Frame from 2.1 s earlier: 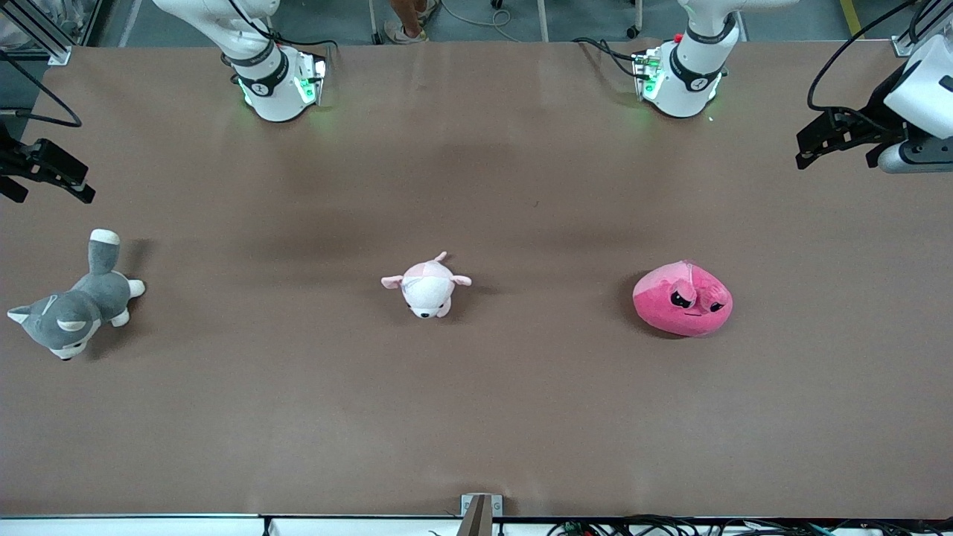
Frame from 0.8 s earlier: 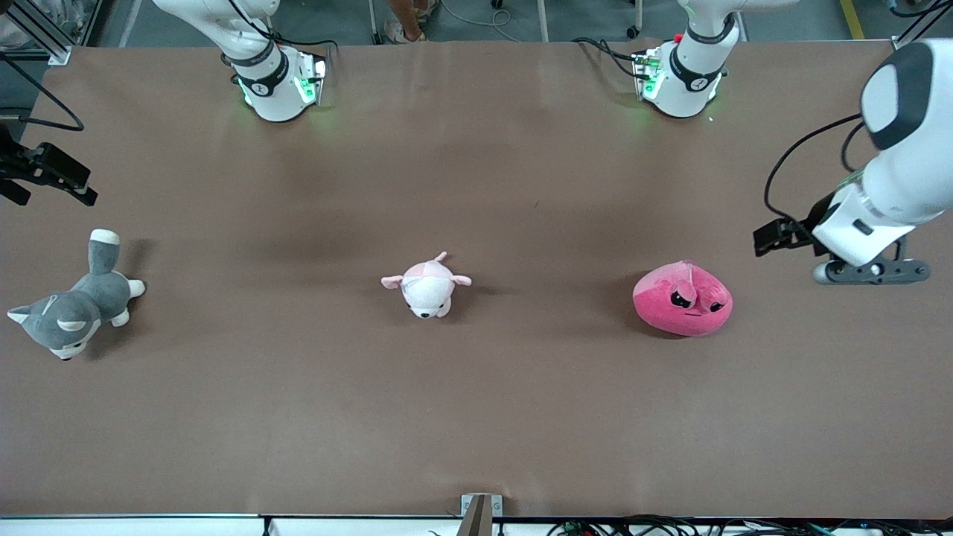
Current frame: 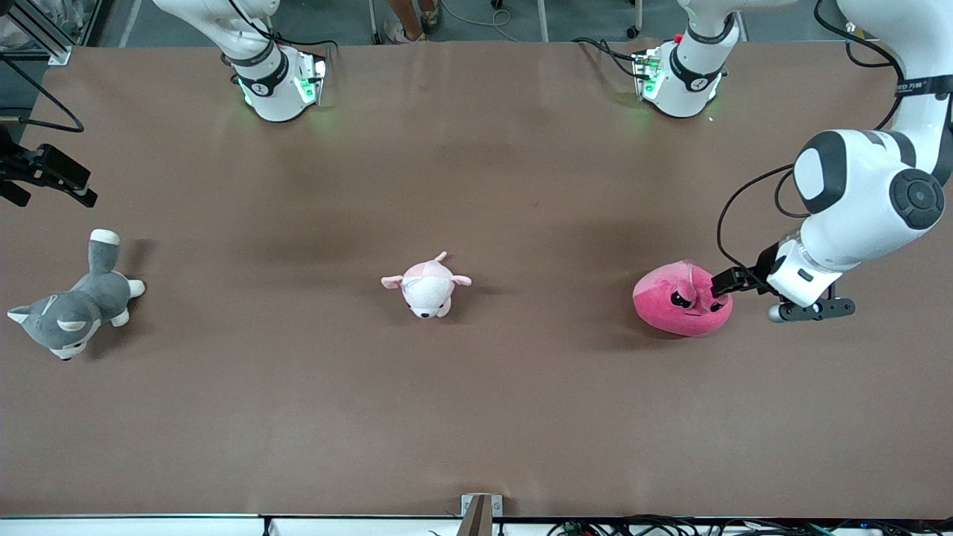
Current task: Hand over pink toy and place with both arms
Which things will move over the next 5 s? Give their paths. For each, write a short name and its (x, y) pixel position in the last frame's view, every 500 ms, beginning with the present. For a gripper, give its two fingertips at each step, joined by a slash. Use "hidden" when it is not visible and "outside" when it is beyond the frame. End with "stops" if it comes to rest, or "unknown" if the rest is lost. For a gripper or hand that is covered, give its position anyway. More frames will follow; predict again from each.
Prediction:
bright pink round plush toy: (682, 299) (682, 299) (682, 300) (663, 311) (613, 300) (513, 255) (433, 206) (393, 210) (374, 209) stops
robot's left gripper: (715, 294)/(757, 290) (709, 298)/(740, 296) (712, 299)/(719, 298) (693, 301)/(698, 301) (632, 277)/(636, 277) (534, 228)/(539, 228) (441, 174)/(446, 173) (393, 179)/(398, 178) (374, 178)/(378, 177) stops
robot's right gripper: (29, 201)/(91, 202) (28, 206)/(90, 207) (30, 208)/(92, 209) (36, 212)/(98, 213) (31, 205)/(94, 205) (47, 196)/(106, 194) (123, 184)/(170, 172) (222, 190)/(258, 169) (288, 176)/(317, 154) (305, 185)/(334, 164) (316, 186)/(346, 165)

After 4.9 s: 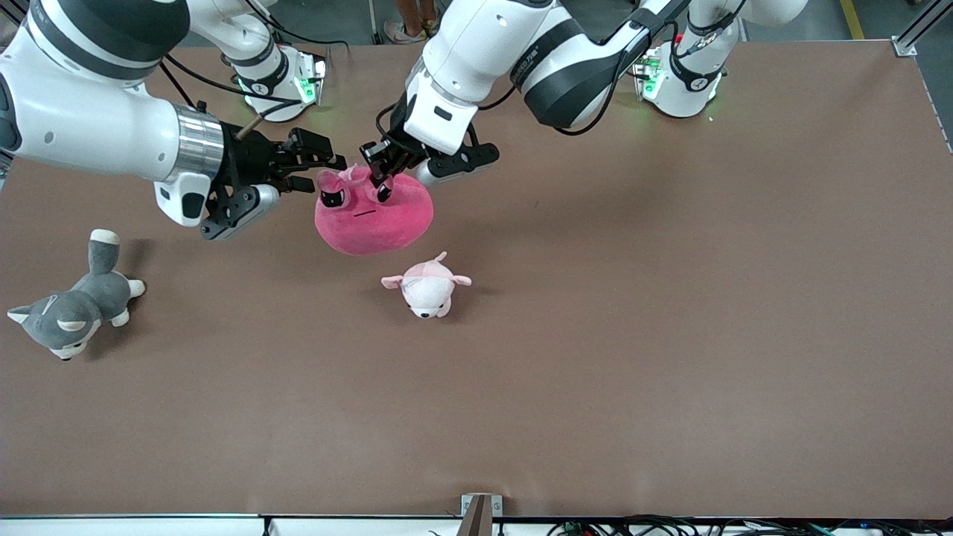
bright pink round plush toy: (374, 211) (374, 211) (373, 211) (351, 215) (328, 218) (239, 242) (220, 262) (228, 278) (242, 288) stops
robot's left gripper: (374, 182)/(378, 181) (373, 182)/(378, 181) (372, 182)/(377, 181) (370, 182)/(378, 180) (370, 188)/(411, 176) (495, 239)/(542, 217) (638, 292)/(690, 272) (733, 290)/(791, 276) (806, 255)/(875, 251) (813, 193)/(879, 193) (792, 165)/(859, 165)
robot's right gripper: (316, 185)/(346, 164) (324, 193)/(356, 173) (331, 192)/(349, 181) (334, 190)/(339, 187) (300, 194)/(305, 191) (206, 219)/(211, 218) (177, 247)/(182, 246) (191, 262)/(194, 260) (204, 270)/(207, 268) (208, 276)/(211, 274) (213, 278)/(216, 276)

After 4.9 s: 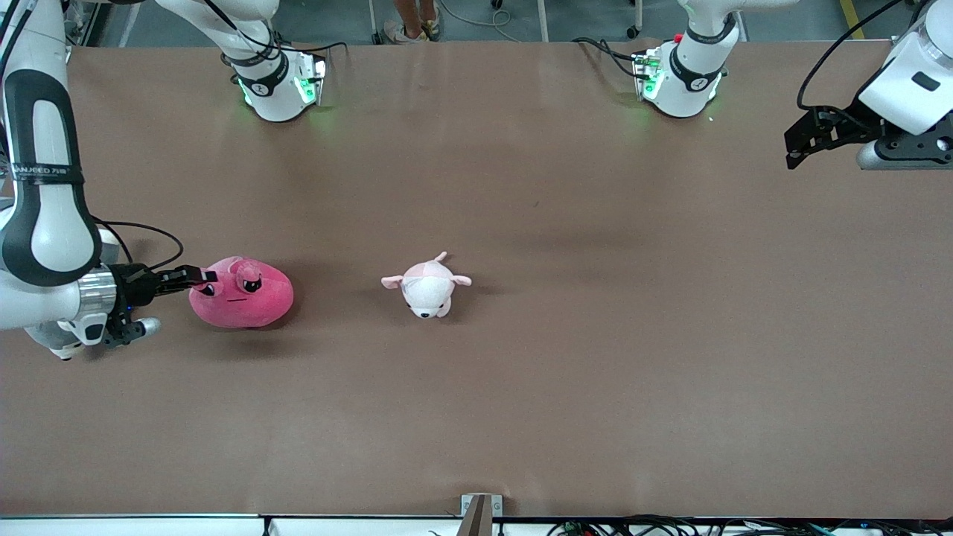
robot's right gripper: (211, 277)/(214, 276) (215, 279)/(219, 278) (196, 288)/(214, 281) (138, 280)/(166, 271) (67, 253)/(108, 244) (29, 240)/(86, 240) outside/(62, 250) outside/(52, 245) outside/(63, 215) (16, 210)/(81, 212) (16, 205)/(80, 208)

